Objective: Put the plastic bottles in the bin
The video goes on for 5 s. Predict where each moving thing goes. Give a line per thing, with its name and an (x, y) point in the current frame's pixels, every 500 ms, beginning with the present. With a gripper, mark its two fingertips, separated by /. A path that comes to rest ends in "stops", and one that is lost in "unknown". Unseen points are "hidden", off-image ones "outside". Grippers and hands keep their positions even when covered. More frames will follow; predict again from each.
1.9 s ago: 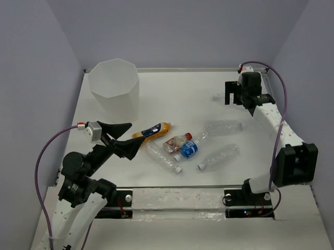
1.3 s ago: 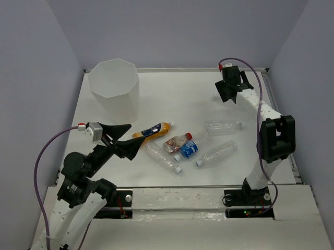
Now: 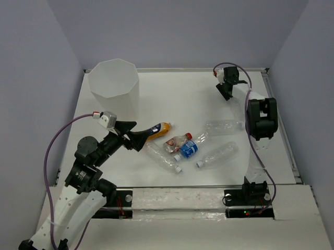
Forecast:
clear plastic bottle: (235, 106) hidden (158, 56) (127, 67) (116, 78) (125, 94) hidden hidden hidden hidden hidden
orange bottle: (152, 133) (152, 133) (152, 133) (152, 133) (152, 133) (152, 133) (153, 134) (153, 134) (153, 135) (155, 122) (151, 81)
robot's left gripper: (137, 122)/(151, 130) (133, 120)/(148, 128) (102, 117)/(120, 115) (100, 119)/(117, 115) (102, 118)/(120, 115) (127, 117)/(143, 119) (148, 123)/(164, 127) (150, 127)/(165, 135) (150, 129)/(164, 137) (150, 121)/(161, 127) (144, 70)/(160, 72)
robot's right gripper: (230, 96)/(237, 91) (223, 60)/(234, 55) (154, 42)/(164, 36) (107, 55)/(116, 49) (106, 59)/(119, 52) (130, 74)/(146, 63) (188, 118)/(203, 111) (202, 122)/(216, 115) (201, 126)/(215, 118) (199, 130)/(212, 123) (189, 137)/(201, 129)

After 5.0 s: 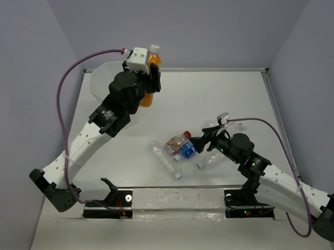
orange bottle: (150, 77) (106, 48) (124, 101) (124, 102) (124, 102) (124, 102) (124, 102) (124, 102) (125, 100) (125, 97) (126, 95)
tall clear bottle with white cap: (165, 160) (165, 160) (165, 160) (165, 161) (162, 164) (160, 146) (139, 70) (128, 71) (121, 77) (117, 88) (114, 94)
robot's left gripper: (144, 70)/(160, 72) (94, 45)/(113, 40) (98, 55)/(119, 49) (87, 78)/(108, 75) (94, 106)/(114, 105) (91, 113)/(111, 112) (99, 118)/(117, 118) (102, 118)/(121, 119) (104, 118)/(122, 120) (110, 117)/(128, 120) (115, 117)/(133, 120)
robot's right gripper: (189, 137)/(201, 129) (174, 142)/(186, 132) (156, 147)/(168, 135) (149, 152)/(160, 140) (144, 155)/(151, 145) (139, 141)/(148, 131) (123, 48)/(139, 38) (111, 44)/(125, 37) (110, 62)/(125, 51) (170, 79)/(185, 74) (224, 114)/(241, 123)

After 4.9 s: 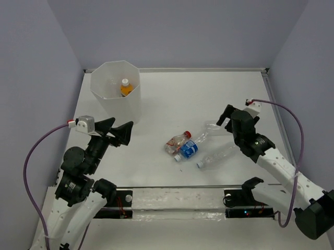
clear bottle with blue-and-white cap: (224, 127) (224, 127) (222, 125) (220, 122) (209, 98) (180, 72) (134, 59) (127, 77) (130, 85) stops
robot's left gripper: (115, 117)/(133, 120) (117, 117)/(135, 121) (118, 117)/(136, 120) (117, 116)/(135, 120) (115, 116)/(133, 119) (82, 122)/(99, 112) (80, 125)/(96, 114) (86, 122)/(104, 113) (125, 116)/(142, 119) (155, 131)/(171, 133) (165, 130)/(180, 135)
robot's right gripper: (222, 115)/(239, 122) (228, 119)/(240, 131) (228, 115)/(235, 128) (228, 109)/(233, 119) (232, 88)/(237, 96) (182, 47)/(191, 51) (121, 38)/(134, 36) (109, 54)/(129, 47) (174, 85)/(192, 82) (204, 132)/(218, 133) (201, 139)/(216, 140)

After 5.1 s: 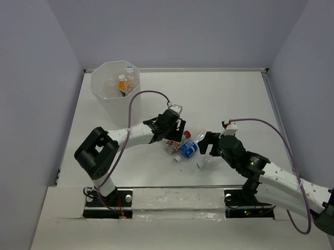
small bottle with red cap: (177, 143) (173, 133) (168, 119) (146, 80) (112, 65) (119, 87) (121, 94) stops
bottle with blue label: (192, 146) (190, 145) (189, 144) (189, 144) (190, 144) (190, 143) (189, 140) (174, 102) (137, 51) (119, 68) (108, 90)
robot's left gripper: (165, 132)/(180, 137) (166, 136)/(176, 140) (162, 125)/(172, 128) (140, 81)/(153, 80) (103, 72)/(114, 67) (99, 79)/(118, 71) (96, 67)/(115, 62) (101, 108)/(119, 107) (104, 126)/(120, 121) (102, 128)/(118, 123) (105, 127)/(121, 123)
robot's right gripper: (199, 141)/(214, 141) (190, 142)/(207, 141) (188, 138)/(205, 139) (186, 133)/(203, 136) (186, 132)/(202, 136) (184, 131)/(200, 134) (184, 130)/(195, 132) (170, 90)/(182, 92) (129, 29)/(143, 28) (107, 55)/(122, 49) (104, 54)/(123, 45)

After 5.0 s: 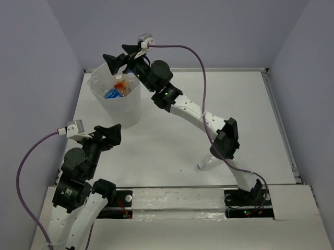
tall clear plastic bottle: (218, 156) (218, 156) (218, 156) (219, 161) (212, 155) (145, 68) (108, 48) (111, 64) (113, 75) (114, 79) (114, 79)
robot's left gripper: (104, 127)/(120, 123) (142, 118)/(156, 121) (216, 135)/(229, 149) (226, 144)/(235, 160) (217, 141)/(223, 150) (142, 40)/(157, 40) (100, 36)/(113, 32) (99, 47)/(112, 43) (95, 55)/(115, 49) (92, 43)/(115, 37) (85, 50)/(108, 53)
robot's right gripper: (103, 54)/(121, 45) (194, 83)/(214, 82) (264, 107)/(279, 114) (268, 119)/(281, 125) (261, 121)/(274, 126) (234, 119)/(249, 123) (218, 123)/(231, 121) (214, 124)/(226, 120) (215, 124)/(227, 120) (213, 124)/(225, 120) (223, 121)/(234, 116)

